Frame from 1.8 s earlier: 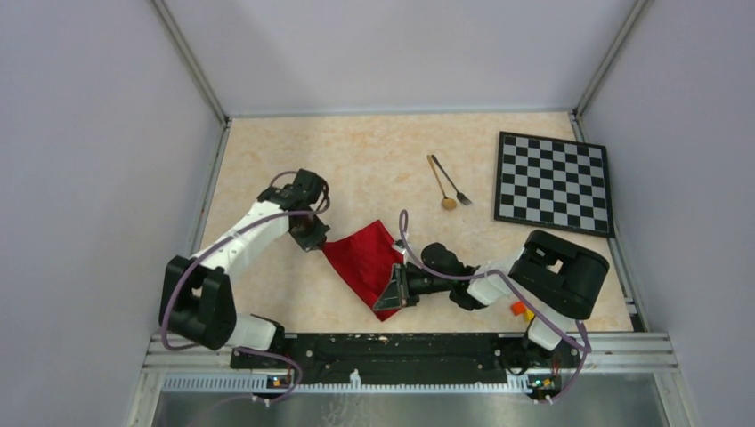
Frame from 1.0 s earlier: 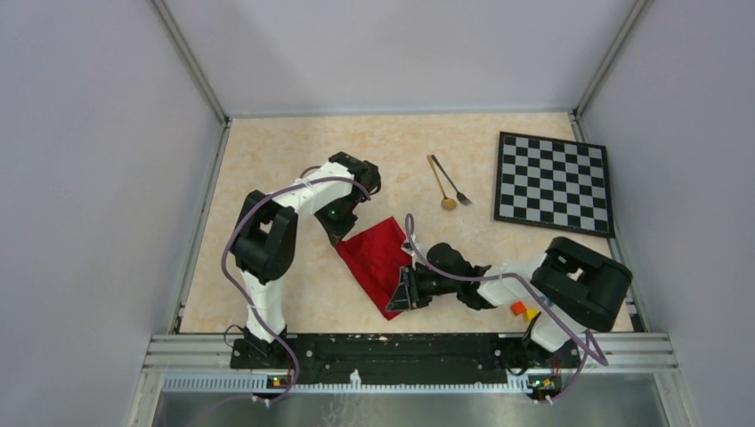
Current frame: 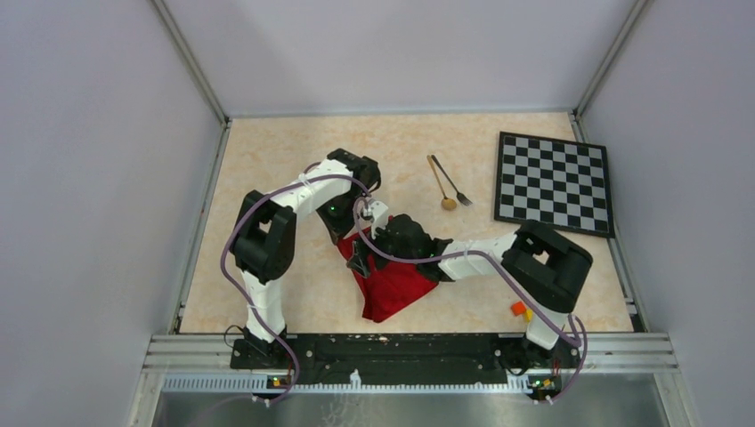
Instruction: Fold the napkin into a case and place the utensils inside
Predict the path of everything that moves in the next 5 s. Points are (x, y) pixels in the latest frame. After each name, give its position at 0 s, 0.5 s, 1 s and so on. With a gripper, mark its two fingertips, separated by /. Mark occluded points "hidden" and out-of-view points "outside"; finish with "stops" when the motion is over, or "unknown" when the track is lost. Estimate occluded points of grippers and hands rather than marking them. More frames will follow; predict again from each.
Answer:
red cloth napkin: (387, 270) (391, 268) (397, 265) (406, 262) (408, 261) (408, 259) (409, 258) (411, 258) (413, 258) (415, 261) (420, 268)
robot's left gripper: (334, 242)/(334, 242) (337, 241)/(337, 241) (339, 239)/(350, 231) (332, 228)/(361, 214) (350, 243)/(352, 242) (371, 236)/(371, 236) (380, 229)/(380, 229) (388, 230)/(388, 230) (390, 230)/(390, 230) stops
robot's right gripper: (347, 263)/(363, 248) (357, 256)/(357, 255) (372, 256)/(372, 256) (379, 256)/(379, 256) (378, 250)/(378, 250) (377, 248)/(377, 248) (381, 250)/(381, 250) (386, 247)/(393, 247) (396, 268)/(404, 268) (405, 283)/(406, 283) (415, 297)/(415, 297)

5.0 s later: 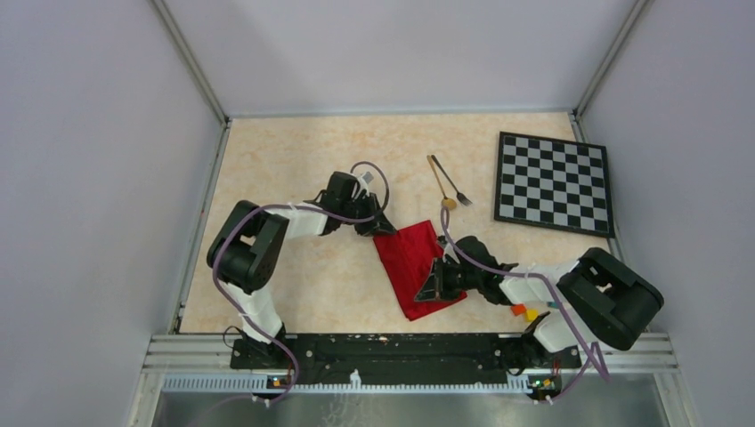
robot's left gripper: (393, 231)/(395, 230) (392, 231)/(394, 230) (395, 241)/(395, 240) (395, 241)/(395, 241) (395, 241)/(395, 241) (398, 240)/(398, 240) (394, 234)/(400, 233) (383, 221)/(395, 221) (360, 243)/(372, 242) (380, 228)/(383, 227) (389, 229)/(389, 229)
robot's right gripper: (415, 298)/(415, 298) (416, 296)/(416, 296) (418, 300)/(420, 300) (391, 269)/(400, 267) (391, 292)/(395, 292) (413, 313)/(418, 313) (419, 270)/(429, 270) (412, 282)/(419, 282) (385, 275)/(394, 276) (388, 261)/(392, 262) (384, 274)/(387, 274)

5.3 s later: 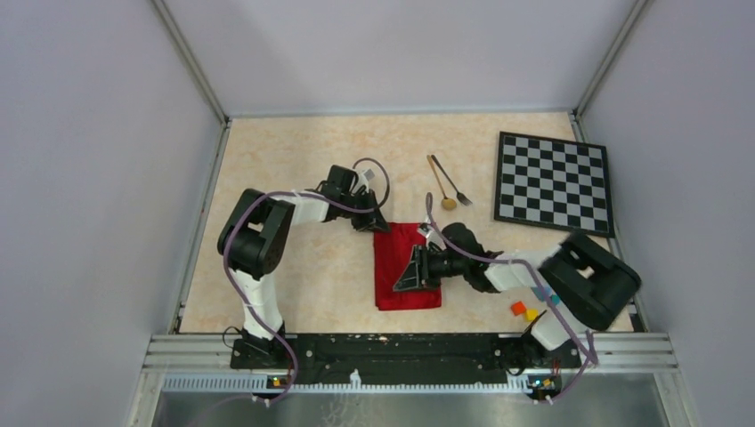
robot's left gripper: (389, 230)/(390, 229) (383, 218)/(400, 216) (402, 268)/(424, 273) (430, 289)/(453, 298) (429, 296)/(442, 302) (417, 294)/(417, 294) (421, 290)/(421, 290) (421, 291)/(421, 291) (409, 288)/(435, 297) (377, 224)/(377, 224) (381, 240)/(381, 240)
robot's right gripper: (394, 287)/(399, 288) (429, 274)/(435, 278) (422, 277)/(434, 281) (452, 264)/(468, 271) (461, 260)/(478, 267) (446, 264)/(465, 272) (425, 251)/(438, 261) (418, 247)/(423, 252) (419, 241)/(419, 241) (417, 239)/(417, 239) (409, 232)/(409, 232)

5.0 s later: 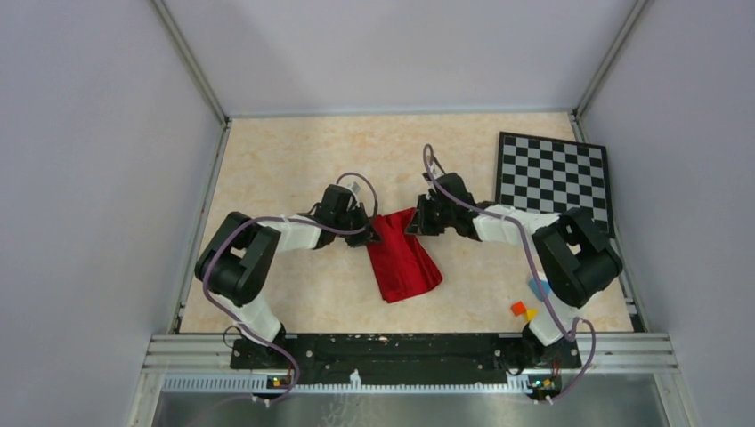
red cloth napkin: (401, 254) (393, 256) (389, 256) (385, 256) (381, 256) (377, 257) (373, 258) (368, 261) (369, 262) (373, 260) (375, 260)
robot's left gripper: (382, 240)/(382, 240) (383, 238)/(383, 238) (370, 240)/(374, 239) (357, 230)/(361, 228) (328, 230)/(331, 227) (309, 233)/(311, 230) (308, 235)/(311, 232) (306, 236)/(310, 232) (326, 256)/(329, 254) (341, 244)/(342, 243) (329, 244)/(334, 240)
robot's right gripper: (407, 232)/(407, 232) (379, 240)/(379, 240) (377, 243)/(377, 243) (373, 248)/(373, 248) (371, 246)/(371, 246) (364, 245)/(365, 244) (357, 254)/(362, 239) (342, 255)/(355, 233) (361, 241)/(366, 239) (383, 274)/(385, 274) (355, 236)/(370, 229)

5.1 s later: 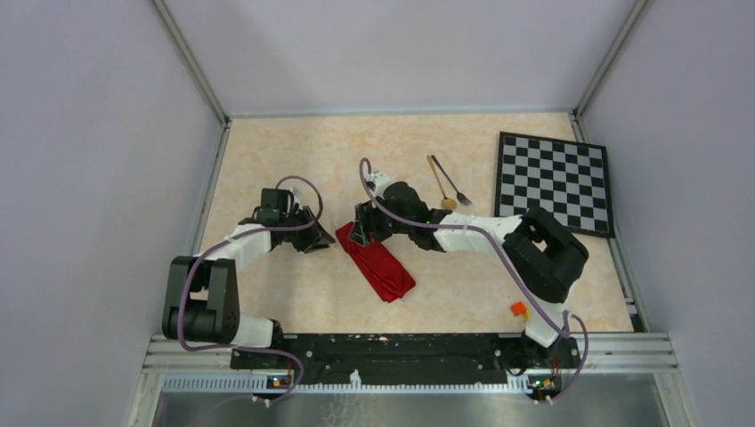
red cloth napkin: (375, 261) (376, 262) (378, 263) (379, 263) (379, 264) (379, 265) (380, 267) (381, 268) (380, 268) (382, 269) (387, 270)
robot's left gripper: (329, 244)/(333, 240) (331, 248)/(336, 244) (330, 250)/(341, 244) (340, 234)/(347, 233) (343, 237)/(350, 236) (345, 236)/(345, 236) (351, 235)/(351, 235) (351, 236)/(351, 236) stops
robot's right gripper: (349, 237)/(363, 229) (347, 242)/(358, 235) (352, 239)/(352, 239) (359, 233)/(359, 233) (360, 236)/(360, 236) (360, 235)/(360, 235) (356, 246)/(356, 246) (357, 242)/(364, 241) (356, 242)/(357, 241) (355, 243)/(359, 243) (362, 238)/(366, 238)

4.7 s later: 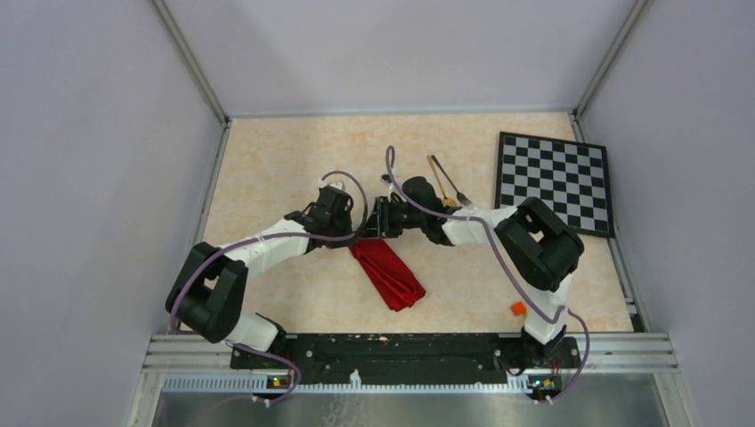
robot's left gripper: (352, 241)/(352, 241) (354, 242)/(354, 242) (351, 244)/(360, 241) (341, 240)/(343, 238) (351, 248)/(352, 247) (342, 247)/(351, 243) (343, 270)/(355, 262) (353, 276)/(360, 269) (361, 278)/(365, 274) stops
robot's right gripper: (358, 235)/(363, 235) (361, 244)/(363, 244) (354, 245)/(354, 245) (355, 245)/(355, 245) (356, 246)/(356, 246) (365, 242)/(373, 239) (365, 270)/(375, 255) (373, 269)/(383, 253) (376, 273)/(383, 263) (375, 270)/(375, 270) (369, 273)/(369, 273)

